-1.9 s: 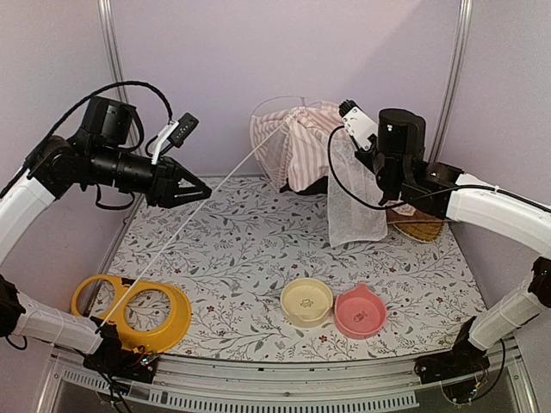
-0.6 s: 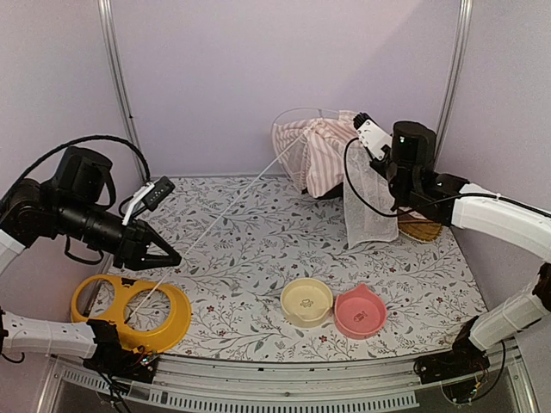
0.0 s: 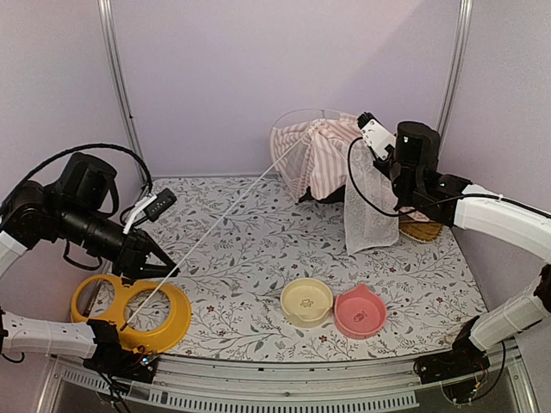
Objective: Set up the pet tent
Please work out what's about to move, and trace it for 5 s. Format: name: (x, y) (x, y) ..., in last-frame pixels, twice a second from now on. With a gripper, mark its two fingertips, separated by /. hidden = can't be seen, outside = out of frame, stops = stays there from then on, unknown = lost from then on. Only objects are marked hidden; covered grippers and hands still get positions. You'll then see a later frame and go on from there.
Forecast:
pink striped pet tent: (341, 170) (344, 171) (345, 171) (346, 172) (353, 180) (357, 184) stops
thin white tent pole: (217, 224) (223, 224) (223, 223) (226, 222) (237, 216) (247, 209) (255, 203) (263, 197) (265, 204) (268, 211) (291, 202)
robot's left gripper: (175, 270)/(178, 274) (164, 253)/(167, 259) (169, 274)/(170, 279) (175, 284)/(176, 286) (182, 281)/(182, 281) (218, 255)/(218, 255) (228, 249)/(228, 249) (228, 249)/(228, 249) (231, 250)/(231, 250) (242, 249)/(242, 249) (275, 243)/(275, 243)
robot's right gripper: (395, 138)/(395, 137) (399, 144)/(399, 144) (400, 145)/(401, 145) (401, 145)/(401, 145) (395, 155)/(405, 147) (375, 153)/(402, 145) (345, 176)/(367, 179) (355, 134)/(374, 135) (351, 141)/(364, 140) (348, 148)/(348, 148) (310, 196)/(310, 196)

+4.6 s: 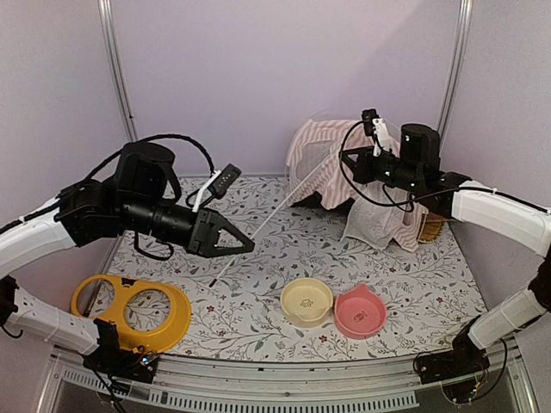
pink striped pet tent: (360, 180) (357, 179) (354, 179) (359, 173) (370, 157) (377, 146) (378, 145) (379, 145) stops
thin white tent pole: (276, 211) (297, 198) (318, 185) (327, 176) (342, 158) (352, 149) (356, 151) (358, 152) (362, 153) (363, 155) (366, 155)
robot's left gripper: (252, 246)/(253, 246) (280, 241)/(281, 241) (304, 238)/(304, 238) (310, 230)/(310, 230) (322, 195)/(323, 195) (329, 194)/(329, 194) (331, 196)/(332, 196) (333, 199)/(333, 199) (320, 218)/(329, 223) (320, 232)/(320, 233) (326, 226)/(327, 226)
robot's right gripper: (338, 156)/(338, 156) (312, 201)/(312, 201) (313, 206)/(313, 206) (317, 202)/(317, 202) (318, 234)/(324, 231) (330, 227)/(336, 226) (333, 193)/(337, 198) (331, 182)/(332, 183) (336, 181)/(337, 181) (336, 182)/(336, 183) (335, 202)/(338, 206)

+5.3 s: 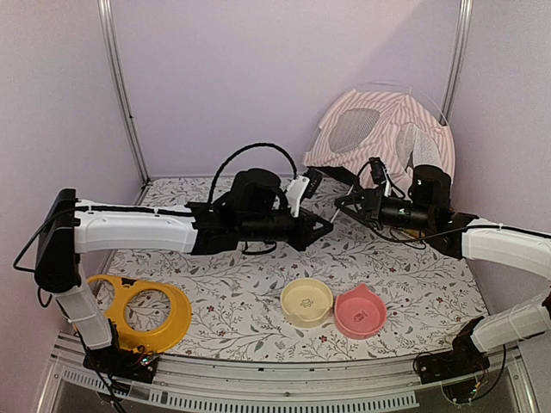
pink striped pet tent: (384, 146) (383, 146) (380, 146) (377, 147) (374, 147) (370, 148) (362, 152) (352, 156) (342, 161) (341, 164) (338, 166)
thin white tent pole: (369, 156) (371, 156) (373, 155) (373, 156) (372, 157) (371, 157) (367, 159) (361, 158) (354, 157) stops
robot's left gripper: (331, 227)/(331, 227) (306, 214)/(318, 221) (323, 172)/(335, 180) (352, 164)/(368, 179) (359, 158)/(378, 172) (361, 166)/(369, 171) (348, 181)/(349, 182) (337, 206)/(338, 206) (330, 215)/(330, 215) (329, 222)/(329, 222) (326, 226)/(327, 226)
robot's right gripper: (334, 204)/(337, 207) (339, 210)/(339, 210) (345, 208)/(345, 208) (349, 210)/(349, 210) (350, 211)/(350, 211) (352, 211)/(352, 211) (355, 204)/(356, 205) (348, 191)/(348, 191) (336, 191)/(337, 191) (332, 189)/(332, 189) (331, 188)/(331, 188)

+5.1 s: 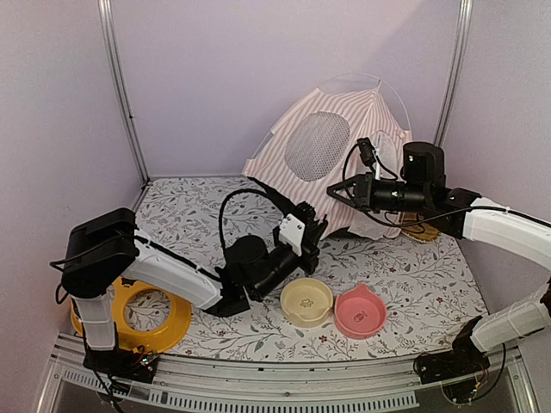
pink striped pet tent: (337, 166) (324, 170) (319, 172) stops
robot's right gripper: (331, 188)/(331, 188) (331, 184)/(332, 185) (331, 186)/(331, 186) (331, 186)/(331, 186) (332, 190)/(332, 190) (332, 193)/(332, 193) (333, 195)/(333, 195) (333, 195)/(333, 195) (334, 200)/(334, 200) (330, 200)/(330, 200) (334, 203)/(334, 203)

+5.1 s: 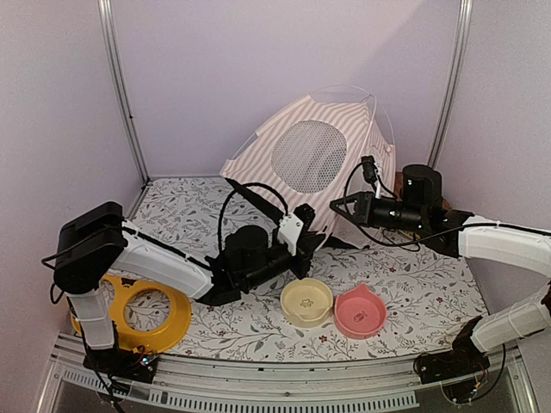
robot's right gripper: (334, 203)/(334, 203) (326, 203)/(327, 203) (331, 202)/(331, 202) (333, 207)/(333, 207) (332, 199)/(332, 199) (331, 197)/(331, 197) (332, 197)/(332, 197) (332, 194)/(332, 194) stops

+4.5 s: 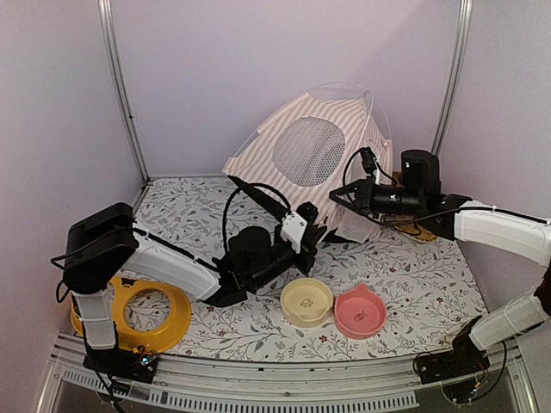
thin white tent pole: (354, 160) (353, 160) (353, 159) (352, 159) (351, 159) (351, 160) (351, 161) (351, 162) (355, 160) (346, 160) (305, 161)
robot's left gripper: (325, 231)/(325, 232) (324, 230)/(325, 231) (324, 231)/(324, 231) (324, 231)/(324, 231) (323, 231)/(323, 232) (324, 232)/(324, 232) (323, 234)/(324, 234) (322, 235)/(322, 235) (320, 237)/(323, 239) (316, 235)/(320, 238) (225, 179)/(243, 178)
robot's right gripper: (333, 193)/(333, 193) (331, 191)/(332, 191) (331, 192)/(331, 192) (332, 192)/(332, 192) (331, 193)/(331, 193) (328, 194)/(328, 194) (330, 198)/(330, 198) (328, 203)/(328, 203) (330, 198)/(331, 198) (330, 195)/(330, 195) (263, 216)/(277, 215)

